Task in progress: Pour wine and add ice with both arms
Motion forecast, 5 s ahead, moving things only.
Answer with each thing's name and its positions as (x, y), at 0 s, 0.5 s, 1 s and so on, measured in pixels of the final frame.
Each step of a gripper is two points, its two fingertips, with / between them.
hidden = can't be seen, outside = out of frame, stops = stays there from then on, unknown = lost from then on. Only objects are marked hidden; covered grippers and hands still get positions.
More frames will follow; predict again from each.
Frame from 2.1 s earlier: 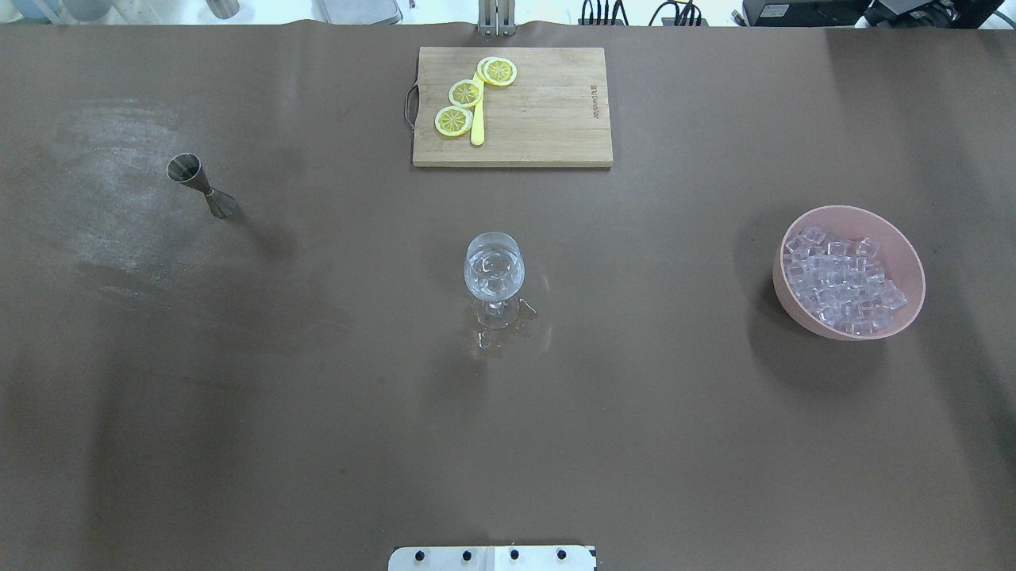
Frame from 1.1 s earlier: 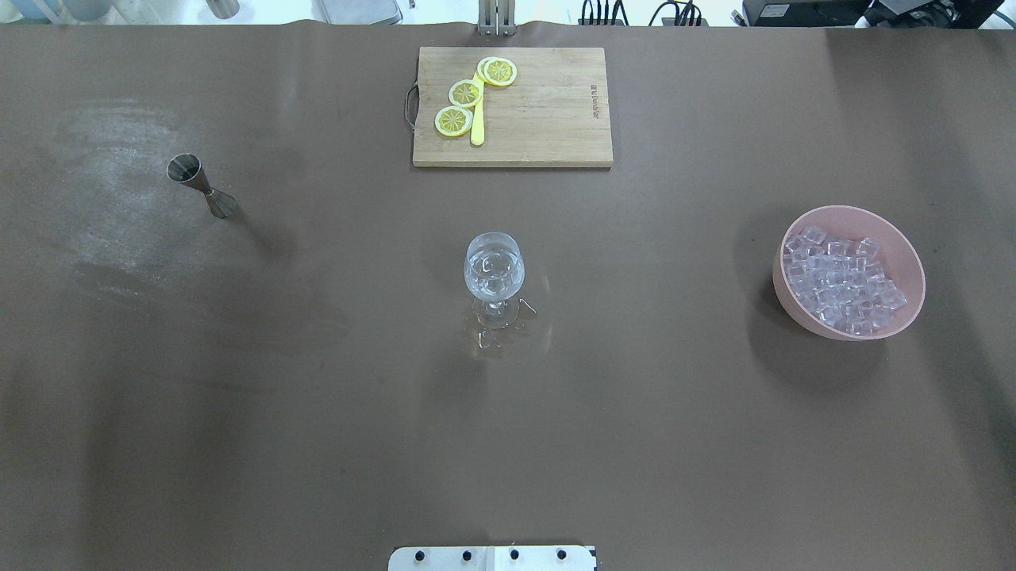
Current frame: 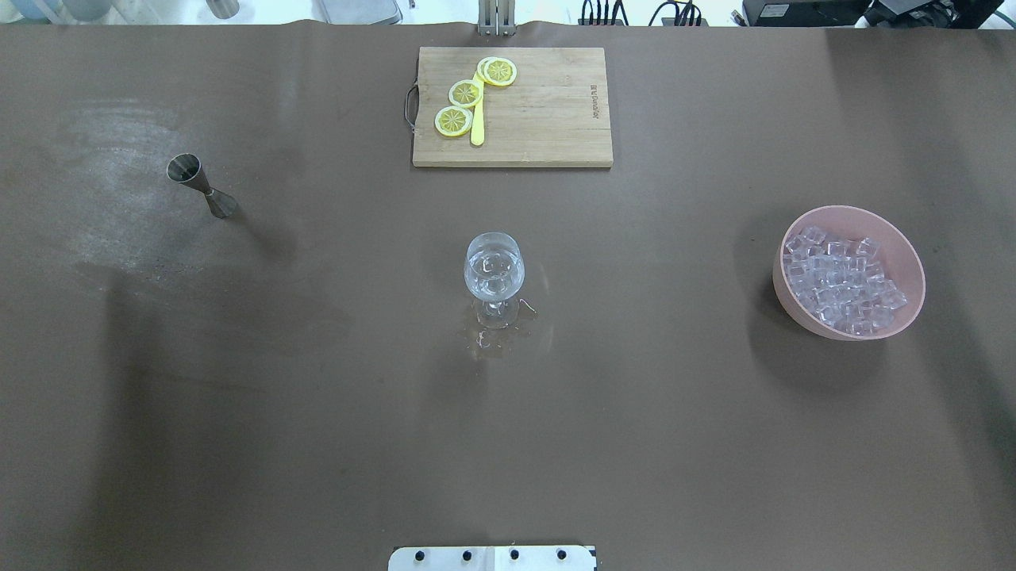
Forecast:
robot's left gripper: outside (12, 135)/(52, 186) (82, 133)/(123, 183) (117, 179)/(155, 218) (145, 177)/(186, 207) (161, 179)/(206, 206) (176, 172)/(222, 198) (194, 180)/(239, 206) (200, 180)/(244, 205) (198, 175)/(240, 197) (214, 179)/(231, 188)

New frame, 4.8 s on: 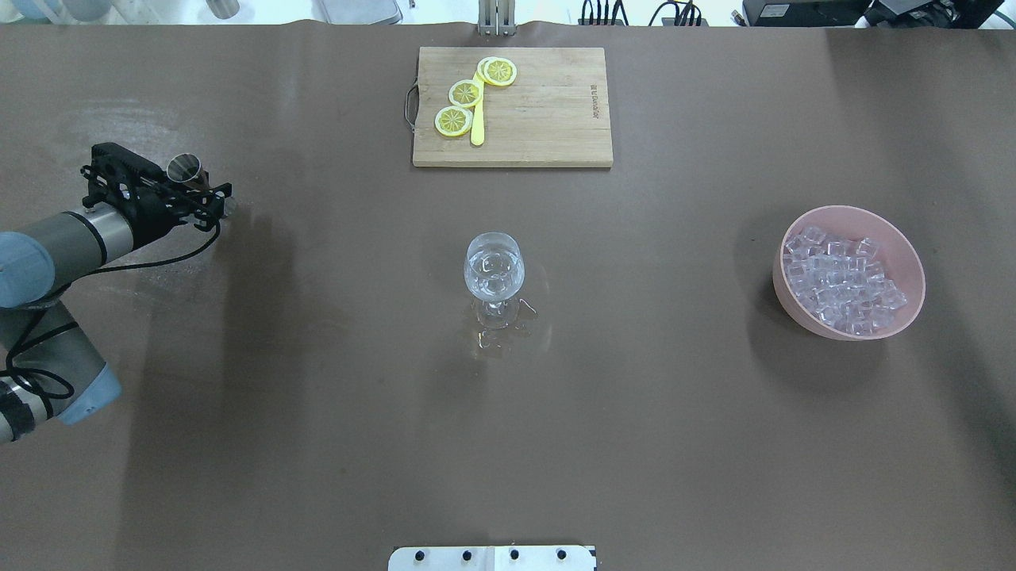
steel double jigger: (203, 187) (234, 175) (265, 163) (306, 147) (336, 141) (351, 134) (369, 134) (405, 161) (428, 175) (438, 180) (445, 186)
robot's left gripper: (208, 177)/(235, 191) (220, 180)/(231, 185) (269, 162)/(279, 168) (323, 144)/(333, 152) (346, 141)/(356, 151) (369, 132)/(379, 143) (375, 121)/(384, 135) (417, 149)/(426, 164) (434, 162)/(442, 178) (446, 161)/(451, 177) (452, 166)/(455, 183)

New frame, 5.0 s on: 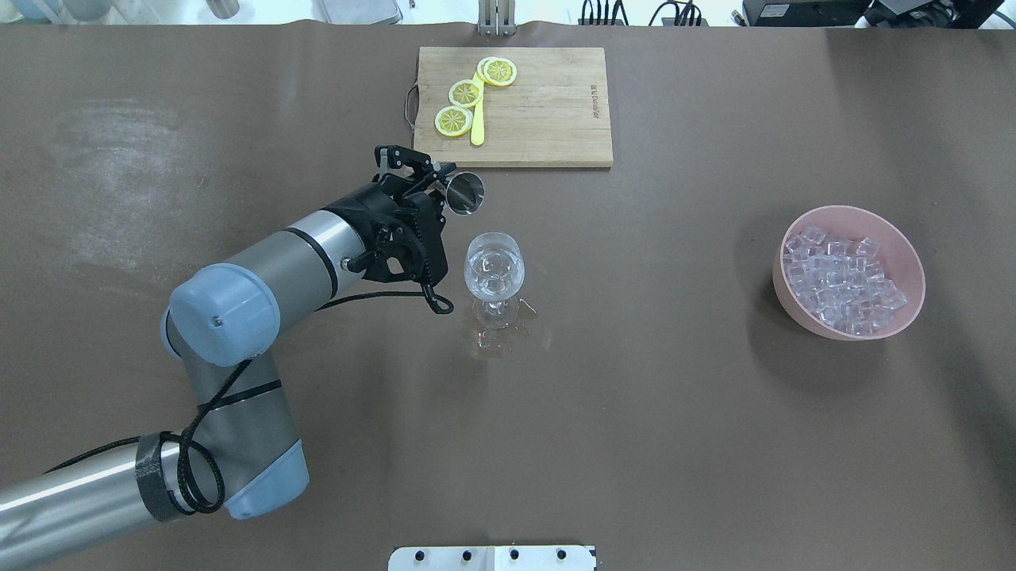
steel double jigger: (444, 186) (449, 187) (457, 189) (456, 184) (454, 179) (440, 175) (365, 179) (291, 184) (213, 167) (146, 155) (126, 167)
robot's left gripper: (451, 166)/(455, 182) (454, 168)/(456, 184) (463, 169)/(463, 184) (468, 165)/(466, 180) (468, 160)/(469, 176) (452, 151)/(458, 168) (384, 172)/(396, 186) (305, 172)/(319, 180) (223, 146)/(236, 151) (157, 155)/(169, 157) (136, 176)/(147, 178)

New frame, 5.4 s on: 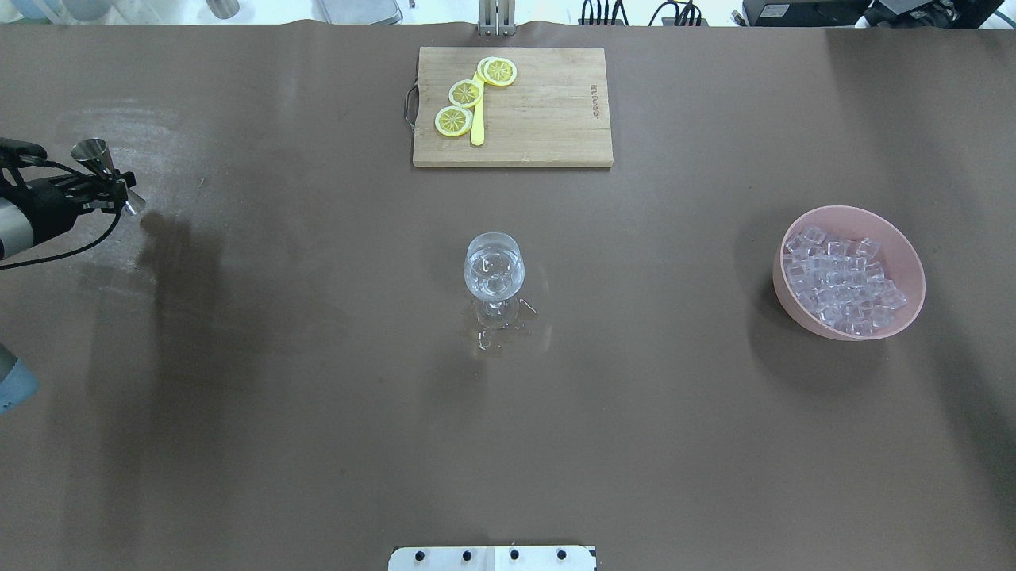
robot's left gripper: (124, 176)/(136, 179) (118, 176)/(132, 180) (103, 176)/(141, 186) (64, 194)/(114, 207) (32, 206)/(78, 218) outside/(36, 121) outside/(30, 66) outside/(25, 57) outside/(24, 55) stops
robot's right gripper: outside outside outside outside outside (937, 197)/(998, 190) (863, 227)/(925, 223) (828, 263)/(886, 257) (816, 271)/(868, 264) (820, 271)/(855, 267) (826, 274)/(852, 271)

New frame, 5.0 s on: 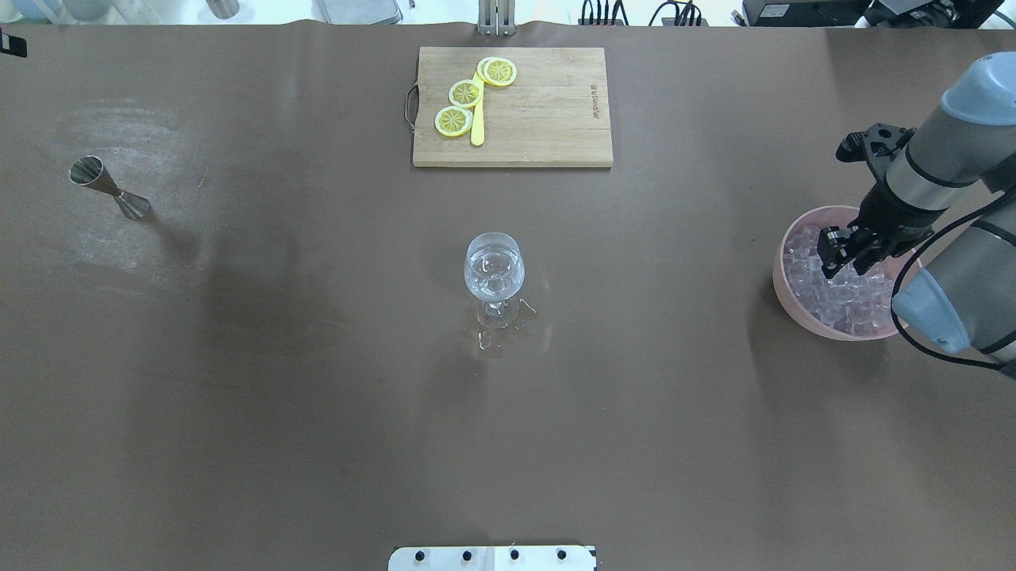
clear ice cube: (841, 278) (841, 278) (841, 278) (824, 259) (758, 221) (638, 202) (566, 207) (495, 212) (487, 234) (491, 256) (494, 271)
robot's left gripper: outside/(26, 50) outside/(24, 50) outside/(19, 48) outside/(18, 47) outside/(14, 57) outside/(10, 65) stops
robot's right gripper: (826, 274)/(852, 271) (824, 277)/(861, 272) (832, 278)/(850, 276) (822, 263)/(839, 262) (749, 209)/(768, 211) (617, 193)/(636, 199) (526, 187)/(545, 195) (482, 201)/(501, 209) (477, 222)/(498, 231) (465, 216)/(516, 237) (582, 183)/(652, 204)

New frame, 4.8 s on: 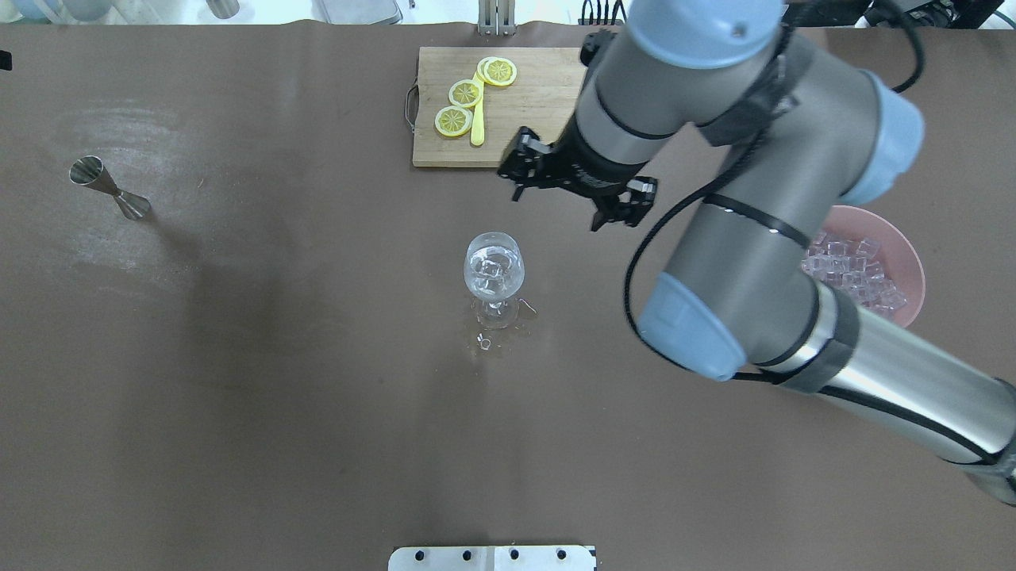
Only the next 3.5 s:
robot's left gripper: outside/(11, 63) outside outside outside outside stops
robot's right gripper: (518, 195)/(588, 222) (701, 146)/(769, 147) (863, 106)/(922, 87) (994, 98)/outside (1014, 120)/outside outside outside outside

